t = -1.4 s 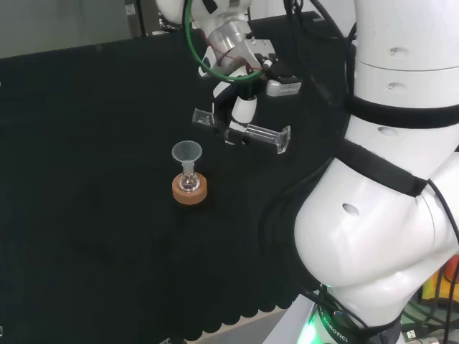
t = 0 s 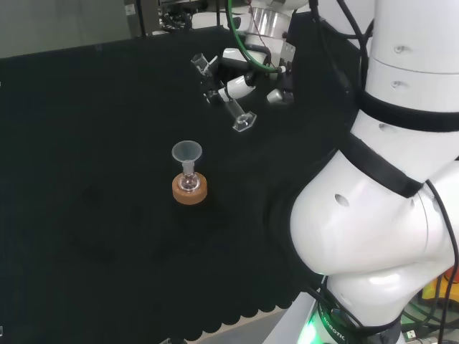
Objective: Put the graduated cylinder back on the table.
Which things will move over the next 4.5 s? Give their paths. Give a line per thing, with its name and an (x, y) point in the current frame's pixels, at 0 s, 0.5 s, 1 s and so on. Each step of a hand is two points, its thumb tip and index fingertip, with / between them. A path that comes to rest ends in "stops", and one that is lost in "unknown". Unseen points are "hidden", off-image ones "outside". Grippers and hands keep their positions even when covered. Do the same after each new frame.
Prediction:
clear glass graduated cylinder: (224, 92) (208, 92) (192, 92) (186, 93) (183, 95) (185, 97) (187, 100) (193, 100) stops
robot hand: (212, 97)/(208, 87) (196, 95)/(192, 84) (181, 95)/(178, 84) (175, 95)/(171, 85) (173, 97)/(169, 86) (175, 100)/(171, 89) (177, 103)/(173, 92) (184, 96)/(175, 78) (191, 86)/(179, 62) (195, 77)/(182, 50)

